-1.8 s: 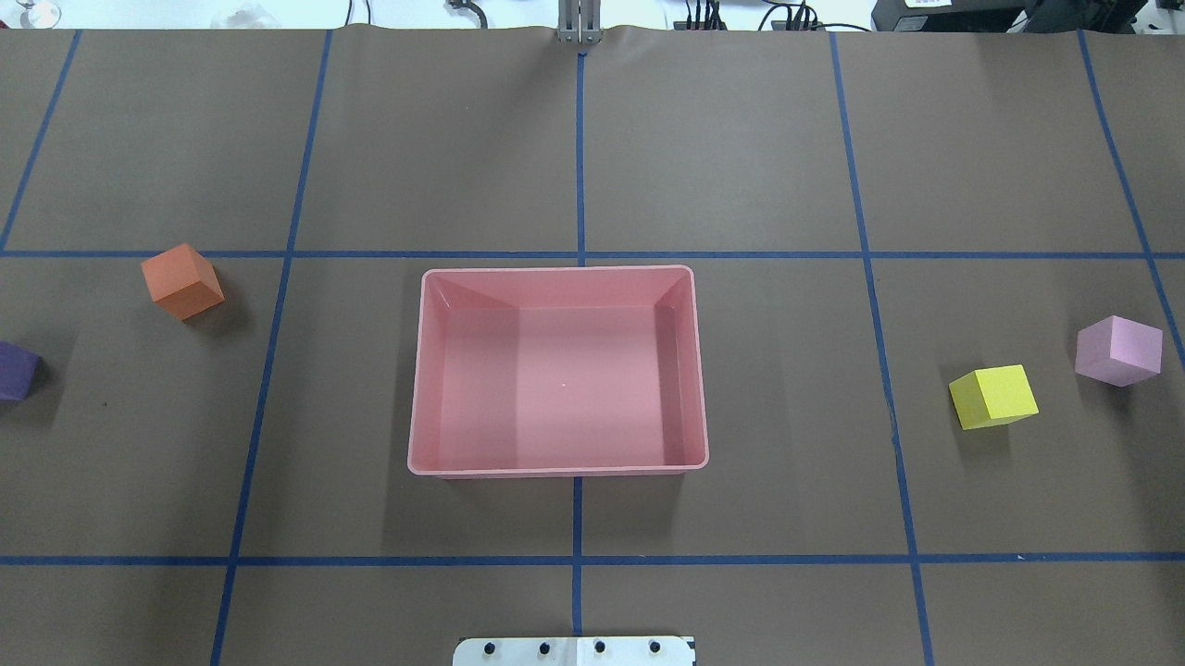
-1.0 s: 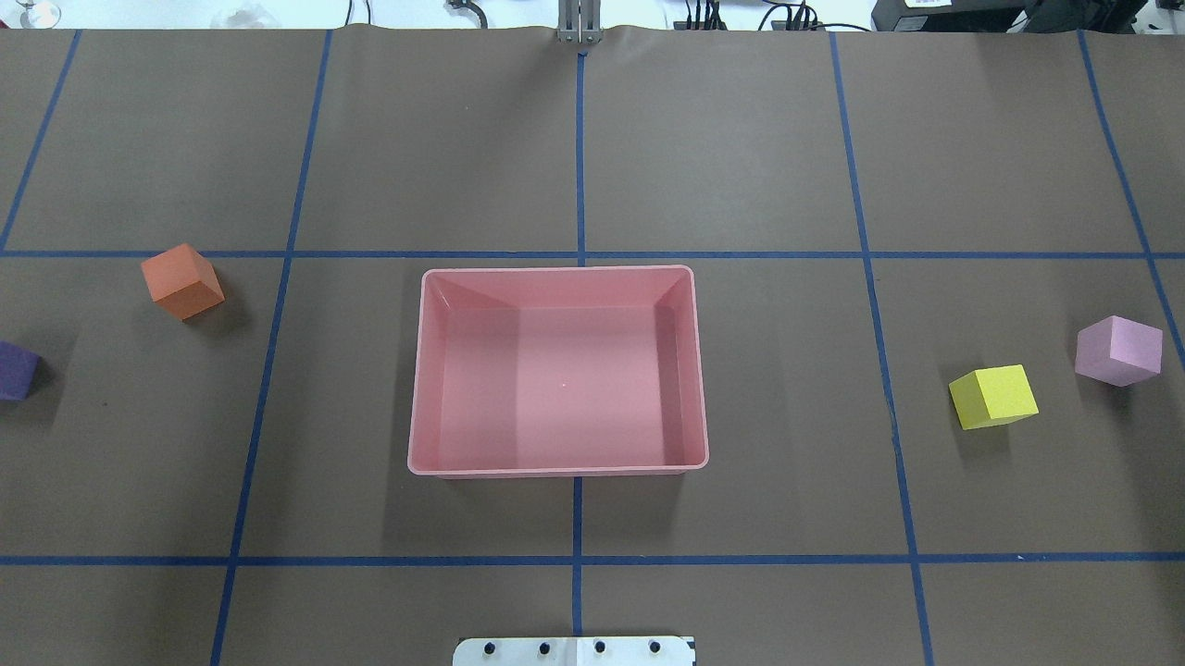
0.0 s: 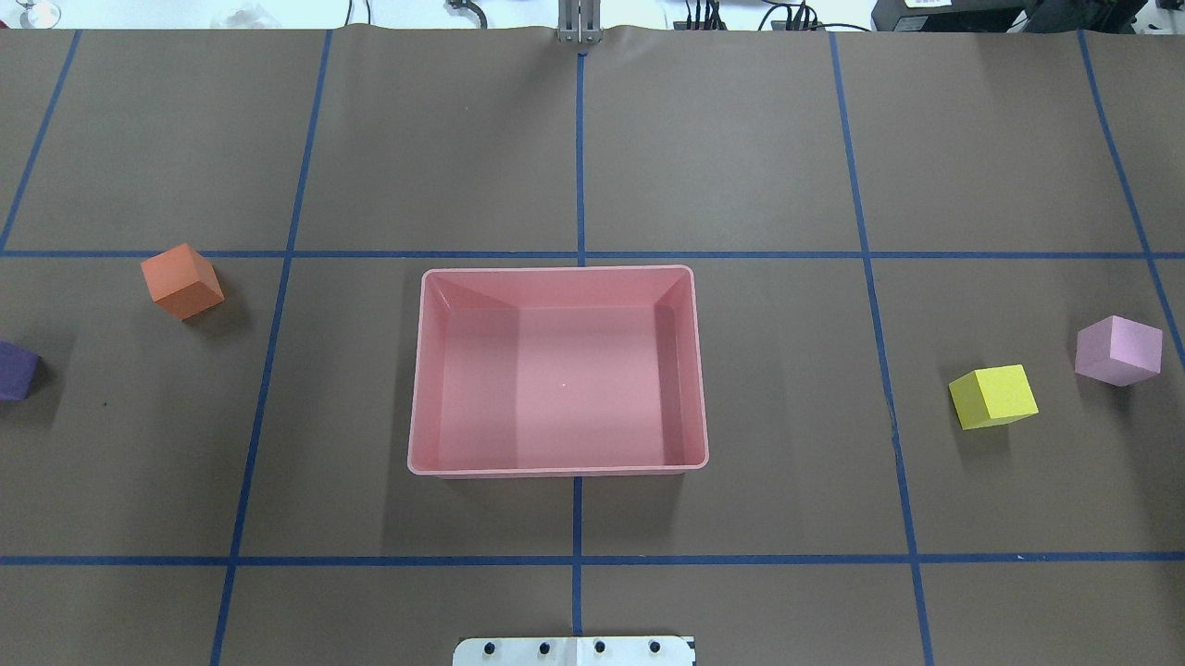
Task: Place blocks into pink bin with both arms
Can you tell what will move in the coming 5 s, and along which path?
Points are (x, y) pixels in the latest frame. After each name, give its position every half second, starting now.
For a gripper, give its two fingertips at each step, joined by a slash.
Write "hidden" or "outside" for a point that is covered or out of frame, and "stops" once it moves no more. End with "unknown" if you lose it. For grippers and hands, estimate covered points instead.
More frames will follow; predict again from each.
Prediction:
orange block: (183, 281) (183, 281) (183, 281) (183, 281) (183, 281) (184, 282) (190, 284) (211, 266) (268, 242) (396, 260) (497, 330)
robot's left gripper: outside outside/(19, 223) (107, 202)/(146, 248) (151, 217)/(185, 262) (167, 236)/(198, 281) (168, 247)/(198, 292) (175, 267)/(204, 311) (183, 271)/(204, 301) (242, 227)/(275, 249) (385, 241)/(428, 251) (465, 315)/(522, 329)

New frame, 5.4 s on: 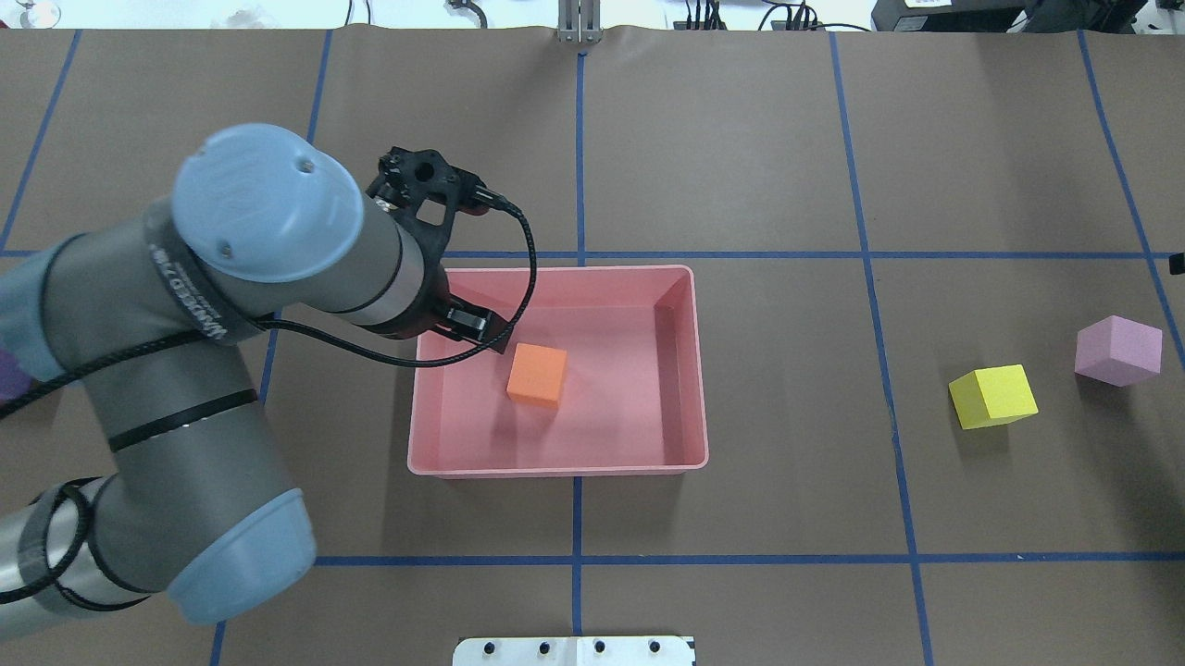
light pink block: (1118, 350) (1118, 350) (1118, 350) (1118, 350) (1121, 351) (1099, 339) (1024, 290) (911, 263) (776, 275) (696, 291) (677, 312)
robot's left gripper: (415, 309)/(493, 339) (365, 293)/(443, 330) (363, 293)/(442, 330) (364, 294)/(442, 331) (364, 294)/(442, 330) (338, 271)/(416, 308) (196, 215)/(265, 264) (89, 240)/(146, 292) (41, 272)/(88, 323) outside/(30, 319) outside
robot's right gripper: (1174, 267)/outside (1146, 288)/outside (1117, 308)/outside (1106, 327)/(1175, 342) (1094, 338)/(1162, 351) (1080, 331)/(1126, 337) (997, 285)/(1038, 290) (893, 224)/(938, 230) (735, 239)/(785, 239) (635, 303)/(690, 301) (599, 318)/(679, 315)

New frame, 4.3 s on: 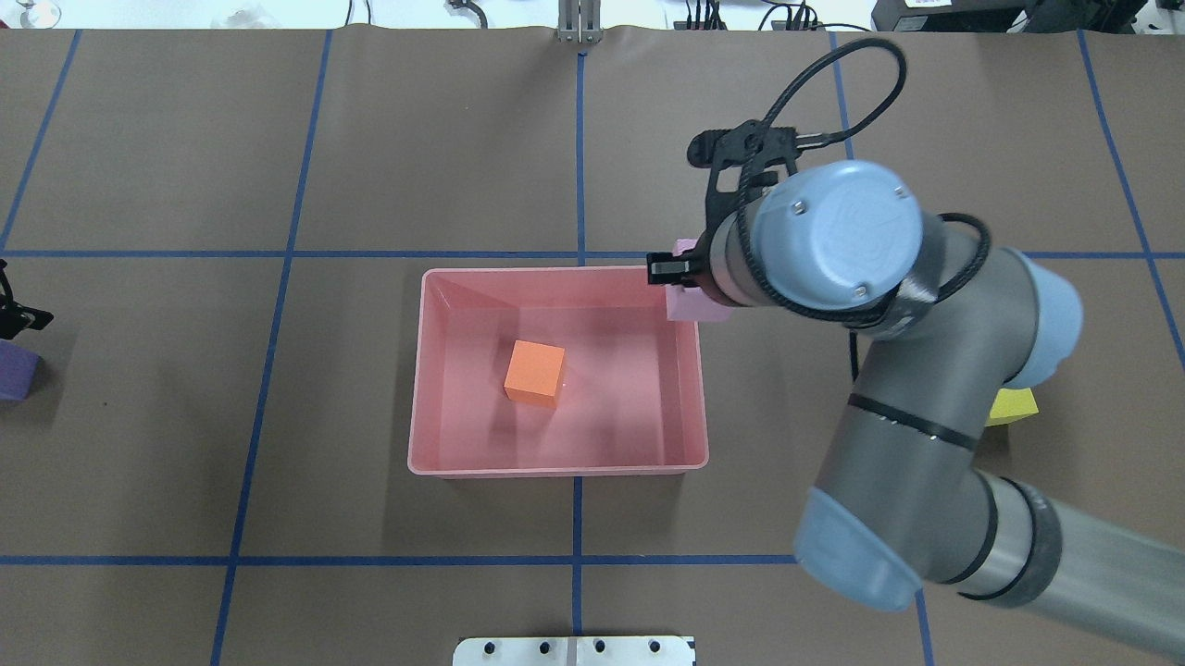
light pink block: (705, 281) (686, 302) (668, 323) (649, 343) stops
purple block: (7, 370) (7, 370) (7, 370) (7, 370) (7, 370) (7, 370) (6, 371) (13, 360) (89, 298) (243, 253) (420, 282)
robot's left gripper: (6, 271)/(49, 321) outside/(14, 321) outside outside outside outside/(4, 355) outside/(12, 370) outside/(12, 369) (46, 277)/(91, 285) (243, 246)/(293, 248) (422, 277)/(476, 277)
robot's right gripper: (675, 273)/(726, 271) (607, 320)/(680, 316) (604, 305)/(686, 304) (639, 253)/(723, 253) (668, 235)/(752, 233) (712, 228)/(795, 220) (744, 222)/(826, 210) (830, 194)/(911, 175) (925, 210)/(1001, 186) (969, 251)/(1039, 229) (962, 261)/(1029, 242)

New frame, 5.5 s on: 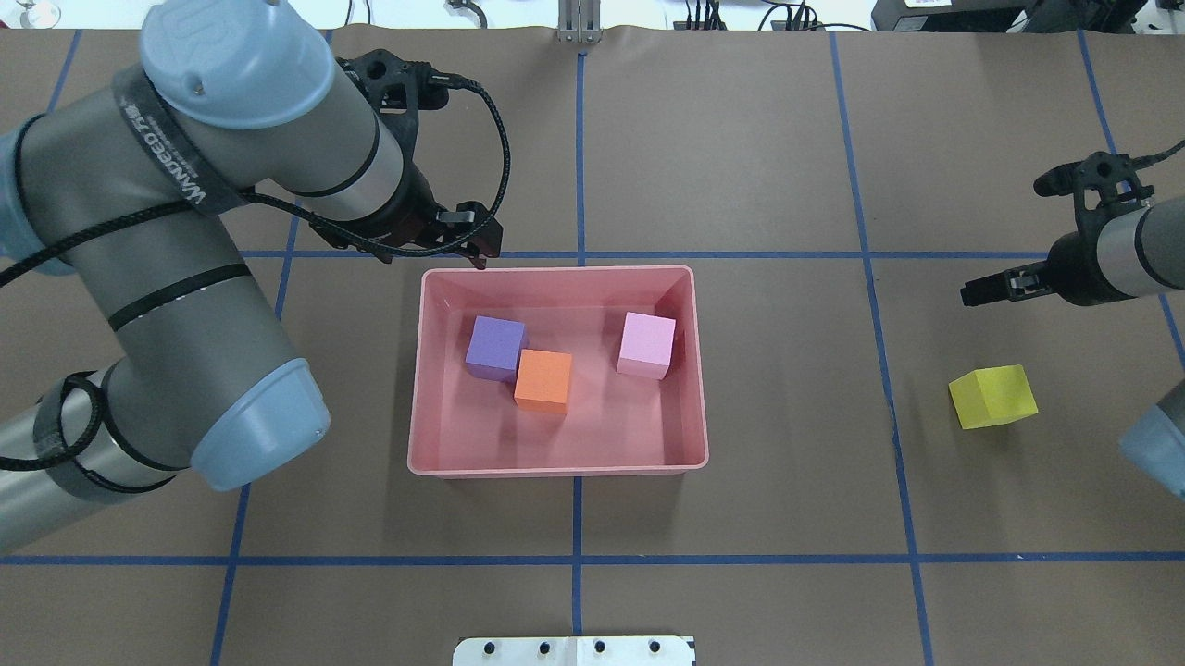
yellow block: (992, 396) (992, 396) (1002, 398) (1004, 399) (996, 396) (925, 334) (853, 271) (731, 268) (654, 361) (630, 386) (621, 388)
robot's left gripper: (395, 255)/(480, 261) (362, 253)/(448, 264) (361, 253)/(447, 265) (362, 256)/(448, 268) (360, 255)/(446, 267) (276, 225)/(358, 250) (86, 189)/(163, 229) outside/(10, 230) outside outside outside
robot's right gripper: (964, 298)/(1030, 286) (960, 344)/(1026, 335) (981, 383)/(1048, 373) (978, 400)/(1044, 388) (973, 403)/(1021, 393) (940, 368)/(982, 359) (834, 271)/(882, 270) (700, 263)/(754, 270) (615, 348)/(678, 356) (606, 339)/(695, 345) (759, 221)/(847, 211)

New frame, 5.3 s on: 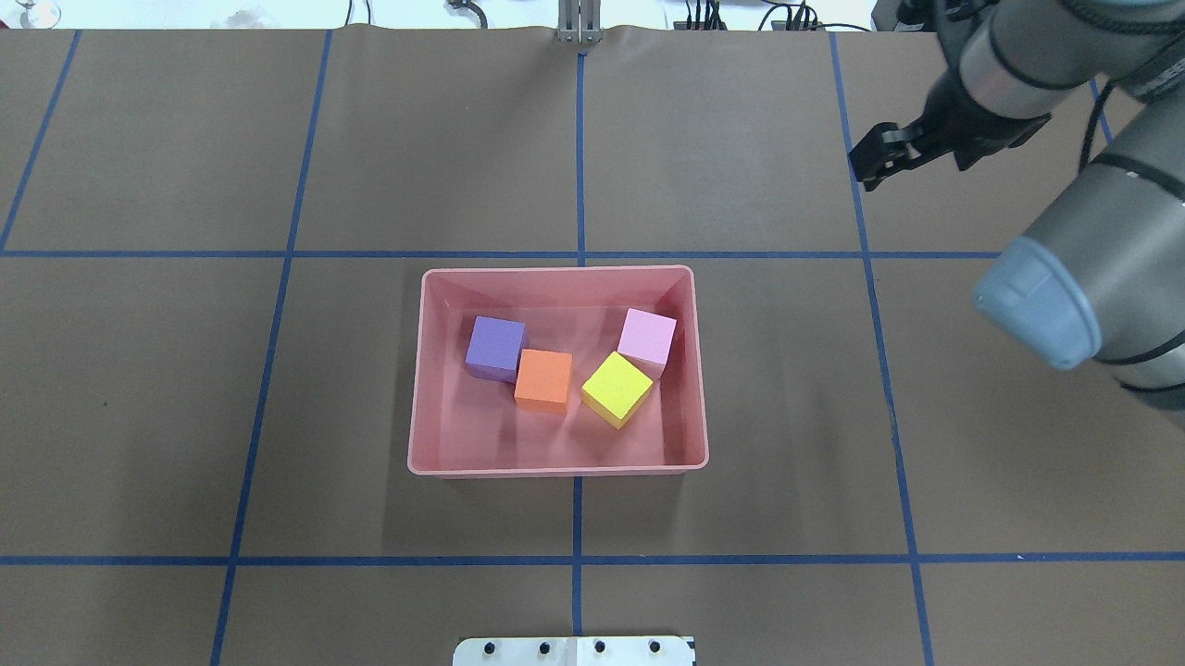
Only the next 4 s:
robot's right gripper: (874, 182)/(959, 161) (1105, 142)/(1182, 113) outside outside outside outside stops

